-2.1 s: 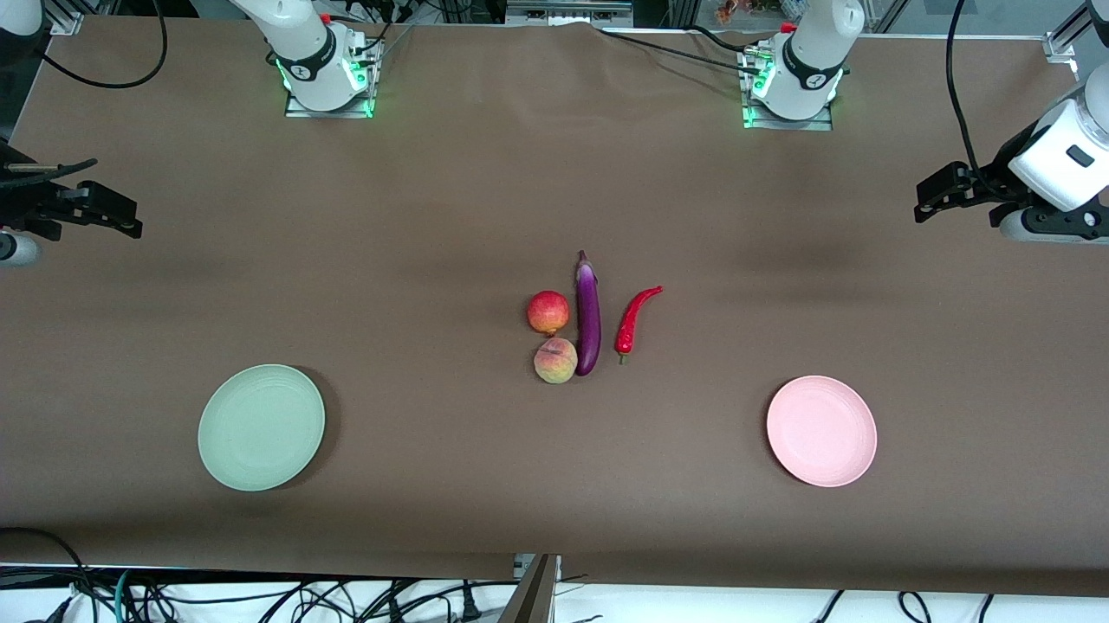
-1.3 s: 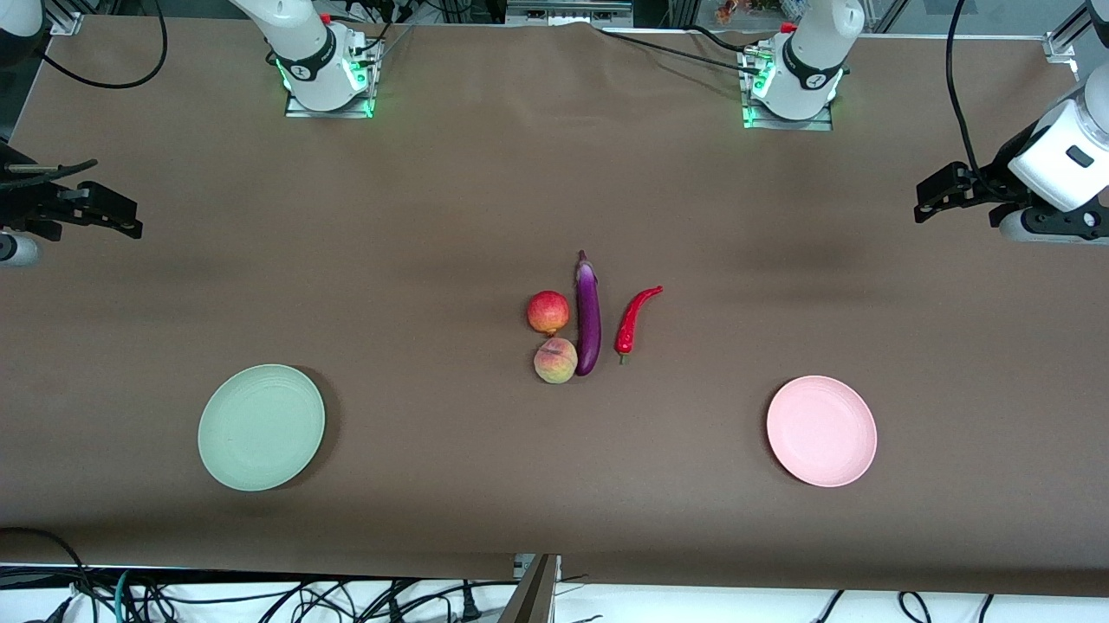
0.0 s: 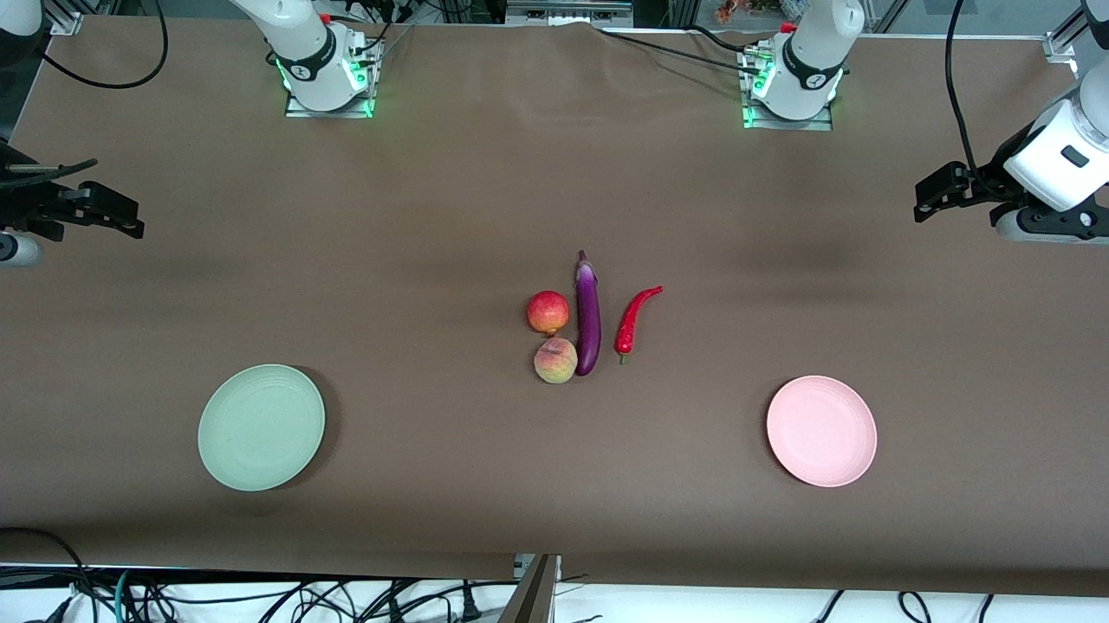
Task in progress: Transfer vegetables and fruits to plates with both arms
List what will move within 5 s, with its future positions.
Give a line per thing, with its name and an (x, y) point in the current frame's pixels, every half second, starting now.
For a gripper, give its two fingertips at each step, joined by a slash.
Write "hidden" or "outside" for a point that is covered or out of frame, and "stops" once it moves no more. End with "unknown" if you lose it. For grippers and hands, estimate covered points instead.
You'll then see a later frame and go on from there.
red chili pepper: (632, 320) (632, 320) (632, 320) (632, 320) (632, 320) (632, 320) (632, 320) (632, 320) (632, 320) (649, 327) (675, 337)
robot's left gripper: (918, 215)/(988, 218) (916, 210)/(986, 213) (912, 211)/(981, 214) (909, 210)/(978, 215) (908, 208)/(976, 215) (905, 202)/(973, 210) (836, 212)/(899, 227) (719, 273)/(772, 287) (631, 289)/(677, 303) (617, 301)/(656, 316) (630, 312)/(639, 316)
robot's right gripper: (64, 234)/(137, 232) (64, 234)/(137, 232) (63, 234)/(136, 232) (63, 234)/(136, 232) (62, 234)/(136, 232) (70, 239)/(142, 237) (90, 253)/(159, 250) (102, 259)/(169, 256) (202, 287)/(263, 286) (294, 324)/(347, 324) (392, 326)/(441, 329)

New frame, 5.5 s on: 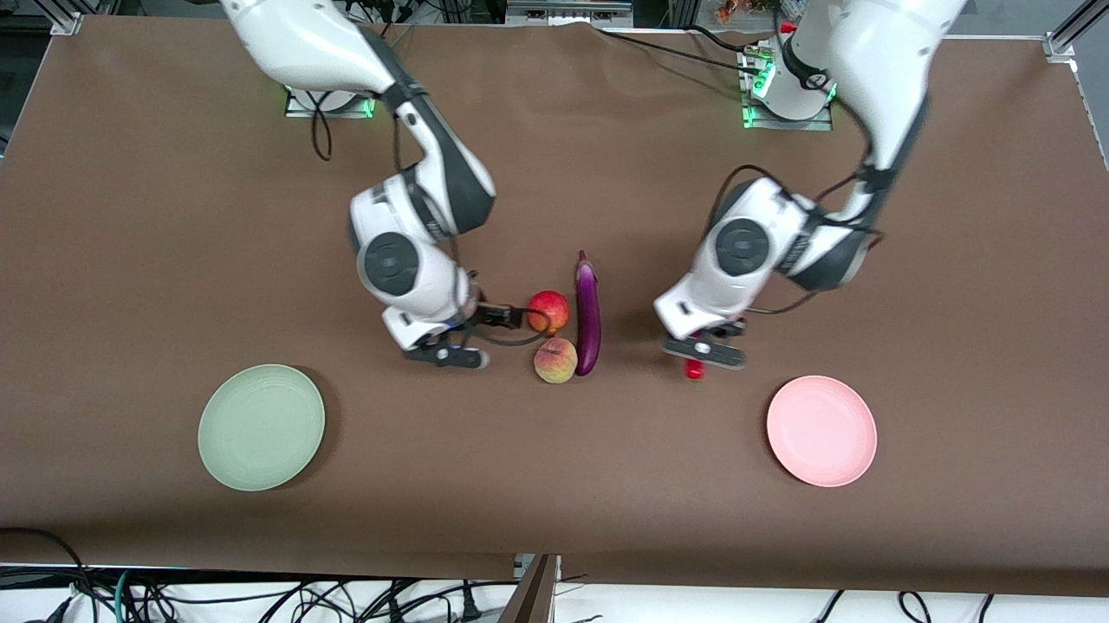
red pomegranate: (548, 311) (548, 313) (548, 315) (547, 316) (529, 328) (437, 356) (345, 383) (261, 408) (257, 408) hidden (255, 407)
purple eggplant: (587, 317) (587, 317) (587, 317) (587, 317) (587, 317) (587, 317) (587, 317) (588, 317) (594, 318) (665, 354) (786, 401)
red chili pepper: (700, 346) (779, 386) (845, 421) (822, 422) (802, 421) stops
robot's left gripper: (694, 332)/(705, 334) (828, 370)/(839, 373) (837, 401)/(848, 405) (816, 406)/(827, 410) (794, 405)/(819, 416) (775, 380)/(825, 400) (645, 322)/(694, 332) (579, 297)/(621, 301) (585, 303)/(603, 305) (644, 330)/(663, 329) (773, 371)/(794, 374)
robot's right gripper: (465, 318)/(512, 324) (516, 312)/(560, 318) (521, 311)/(564, 318) (527, 313)/(564, 318) (508, 324)/(545, 330) (365, 378)/(407, 376) (261, 403)/(301, 393) (237, 415)/(274, 402) (231, 421)/(275, 405) (297, 421)/(345, 410) (425, 384)/(474, 390)

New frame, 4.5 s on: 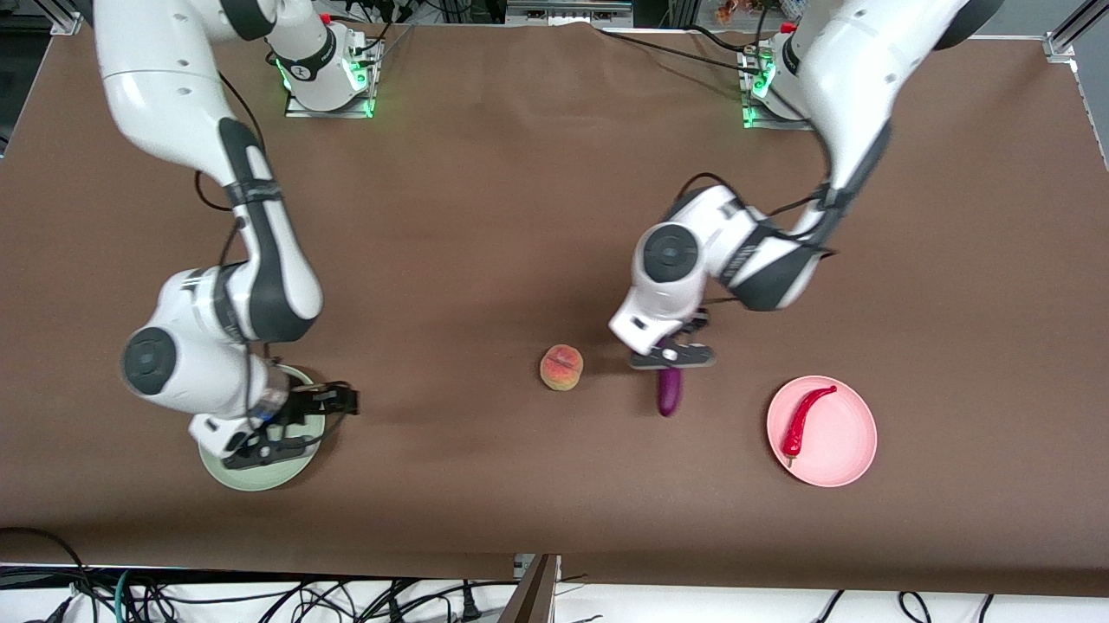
yellow-pink peach: (561, 367) (561, 367) (563, 369) (563, 372) (558, 376) (471, 399) (352, 427) (293, 424) (292, 418) (295, 409) (296, 407)
purple eggplant: (671, 356) (795, 405) (835, 422) stops
robot's left gripper: (652, 333)/(671, 331) (781, 373)/(802, 377) (847, 396)/(867, 405) (843, 404)/(861, 412) (826, 399)/(867, 418) (856, 394)/(915, 413) (920, 332)/(988, 347) (948, 268)/(1022, 278) (939, 229)/(1009, 236) stops
robot's right gripper: (304, 419)/(352, 410) (435, 382)/(483, 389) (515, 366)/(560, 375) (540, 362)/(584, 367) (544, 369)/(581, 372) (487, 392)/(527, 395) (322, 429)/(365, 422) (272, 427)/(312, 414) (270, 430)/(311, 416) (242, 428)/(293, 411) (200, 360)/(258, 346)

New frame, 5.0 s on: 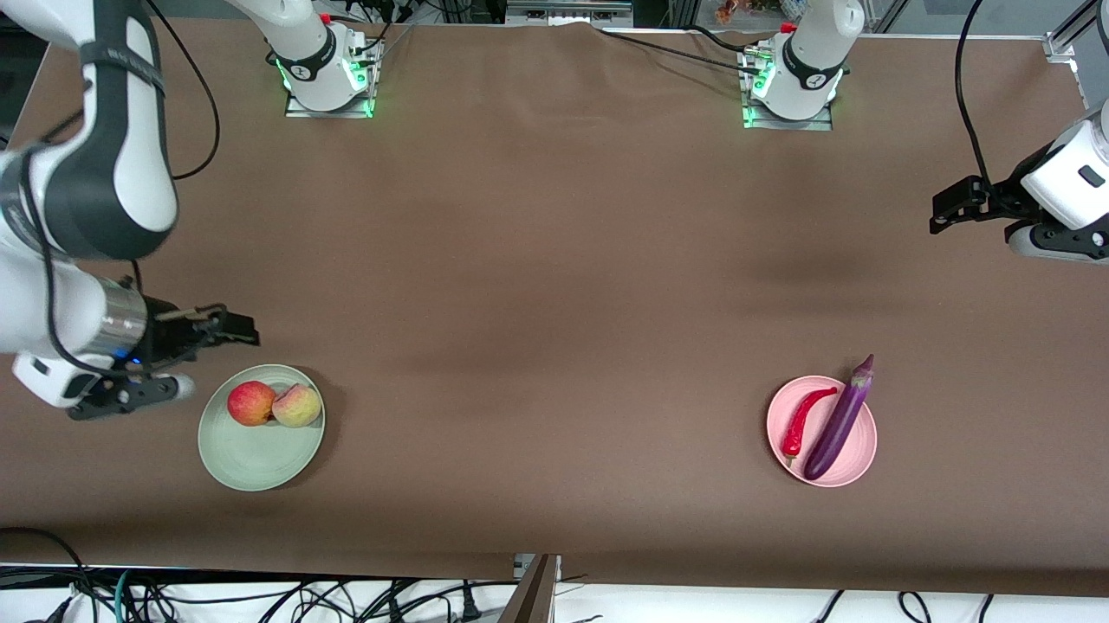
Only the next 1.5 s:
robot's right gripper: (195, 354)/(254, 340) (123, 269)/(193, 255) (62, 211)/(137, 202) (79, 200)/(151, 192)

